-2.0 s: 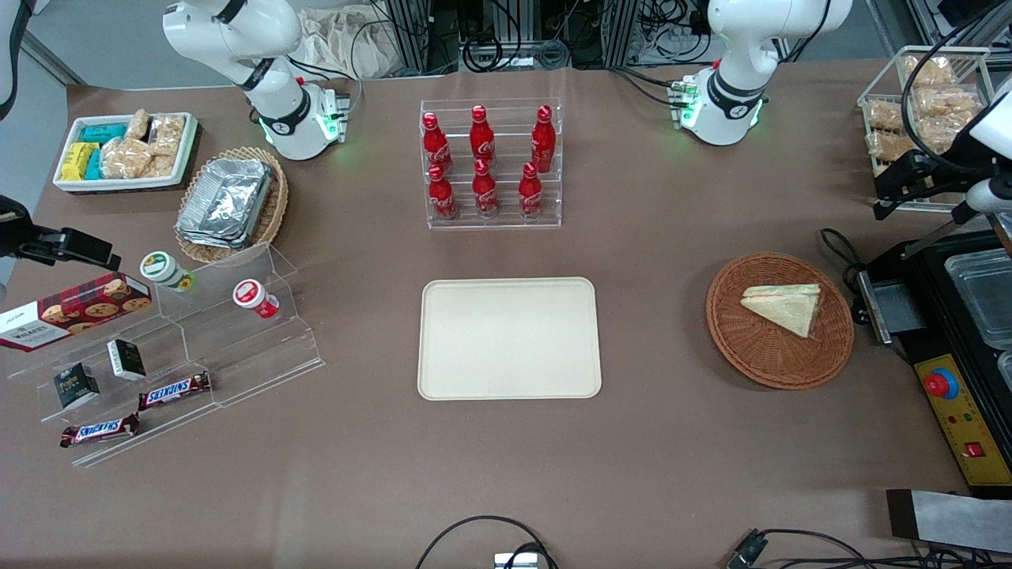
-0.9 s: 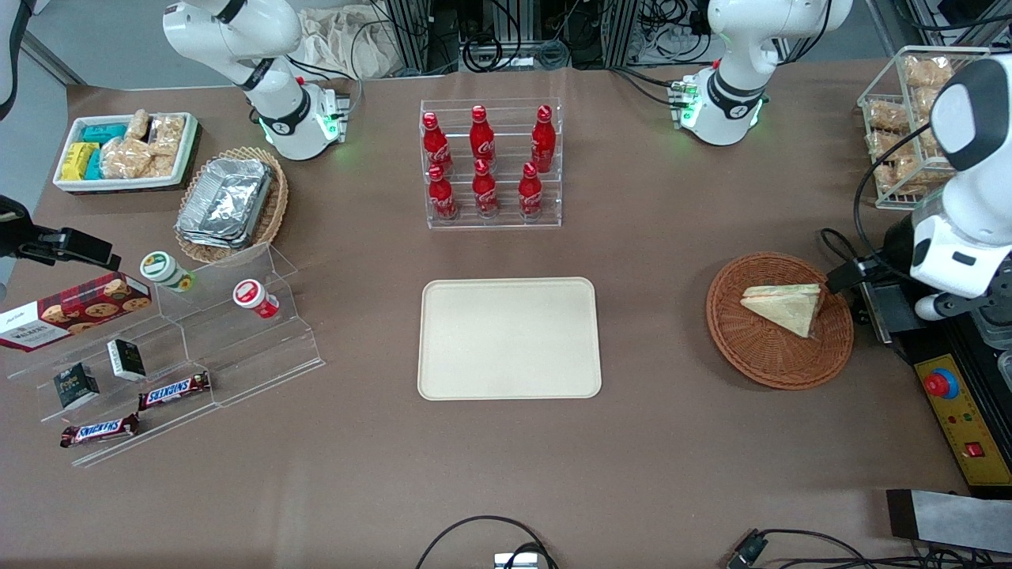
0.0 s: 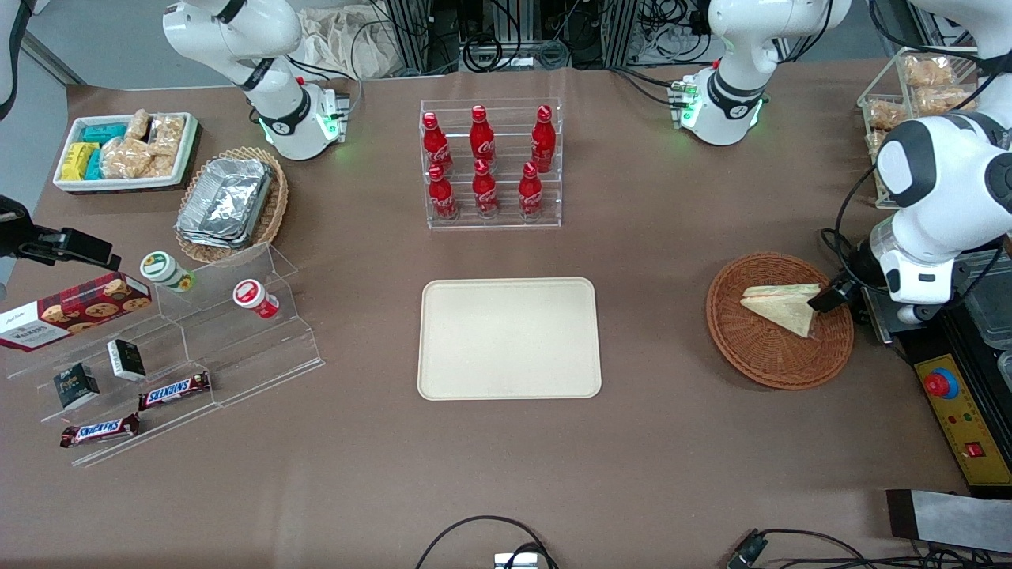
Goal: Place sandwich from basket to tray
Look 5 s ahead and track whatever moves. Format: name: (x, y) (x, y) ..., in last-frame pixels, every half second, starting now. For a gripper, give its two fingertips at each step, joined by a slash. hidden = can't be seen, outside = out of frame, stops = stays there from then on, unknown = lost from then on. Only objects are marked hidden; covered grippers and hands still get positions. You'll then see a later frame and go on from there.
triangular sandwich: (786, 307) (786, 307) (786, 307) (786, 307) (785, 307) (779, 310) (770, 310) (757, 307) (744, 304) (702, 303) (650, 303)
gripper: (813, 305)/(842, 274) (818, 305)/(839, 272) (810, 308)/(825, 275) (803, 315)/(817, 281) (792, 321)/(805, 289) (786, 318)/(793, 300) (785, 317)/(791, 303) (787, 311)/(795, 298) (764, 302)/(778, 291) (685, 289)/(703, 283) (634, 280)/(655, 279)

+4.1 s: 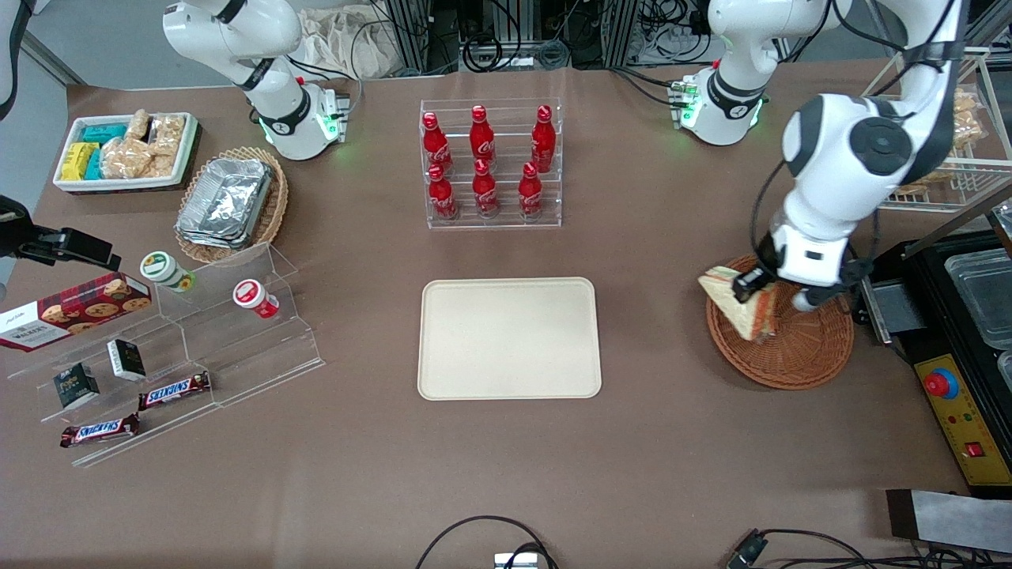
triangular sandwich: (740, 303) (688, 303) (636, 303) (602, 308) (577, 319) (561, 331) stops
gripper: (740, 300)/(756, 290) (667, 287)/(686, 282) (621, 282)/(643, 281) (590, 290)/(612, 293) (568, 299)/(589, 303) (554, 317)/(575, 320) (553, 325)/(573, 326) (550, 324)/(577, 326) (551, 323)/(581, 325) (559, 338)/(599, 337) (572, 368)/(616, 359)

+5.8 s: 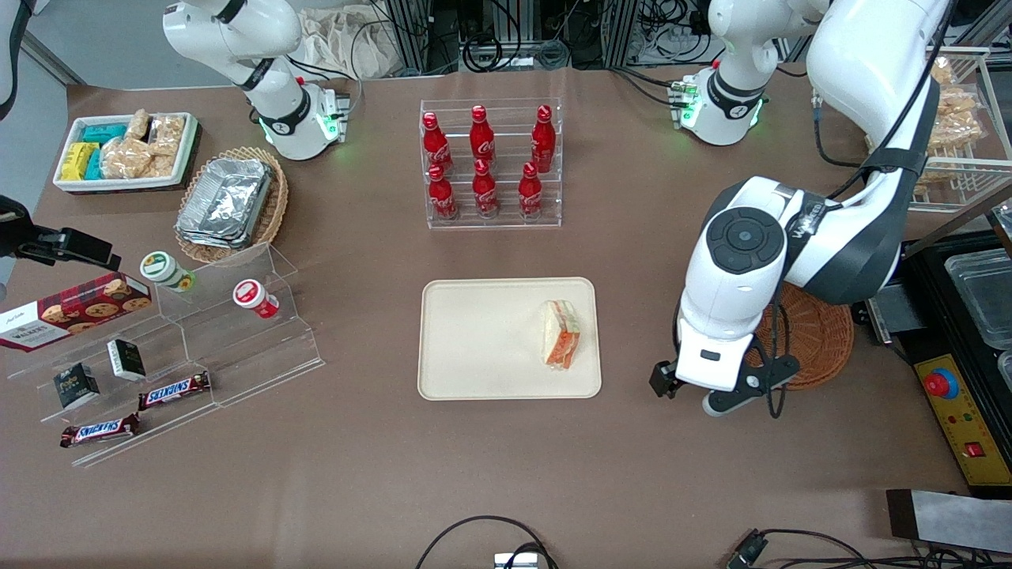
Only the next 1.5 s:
gripper: (670, 393)/(719, 368) (696, 385)/(746, 361) (774, 353)/(833, 338) (833, 301)/(899, 294)

